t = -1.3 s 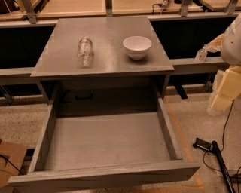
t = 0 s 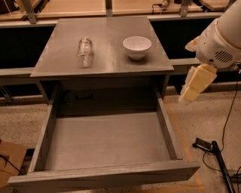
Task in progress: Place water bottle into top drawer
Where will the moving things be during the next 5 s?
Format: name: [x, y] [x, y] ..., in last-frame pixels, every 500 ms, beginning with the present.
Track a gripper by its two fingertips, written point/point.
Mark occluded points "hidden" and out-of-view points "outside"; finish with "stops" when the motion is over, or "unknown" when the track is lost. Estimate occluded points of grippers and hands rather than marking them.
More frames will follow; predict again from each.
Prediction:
clear plastic water bottle: [85, 52] [85, 52] [85, 52] [85, 52] [85, 52] [85, 52] [85, 52] [85, 52] [84, 52] [83, 51] [81, 50]
robot gripper with yellow fingers: [183, 101]/[187, 47] [162, 89]/[170, 39] [142, 76]/[154, 30] [123, 66]/[139, 23] [110, 64]/[130, 24] [98, 64]/[121, 31] [82, 64]/[107, 39] [72, 65]/[97, 44] [70, 63]/[93, 47] [72, 61]/[91, 49] [75, 59]/[89, 51]

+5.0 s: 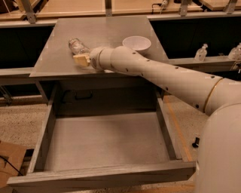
clear plastic water bottle: [81, 50] [84, 52] [87, 54] [92, 57] [98, 64] [86, 91] [78, 122] [75, 131] [78, 139] [83, 145] [86, 147]
robot gripper with yellow fingers: [75, 59]/[89, 51] [82, 62]/[97, 51] [90, 66]/[104, 51] [98, 70]/[112, 53] [105, 77]/[118, 59] [95, 101]/[107, 84] [88, 133]/[100, 116] [86, 141]/[95, 124] [87, 147]/[95, 131] [92, 152]/[99, 136] [97, 156]/[103, 139]

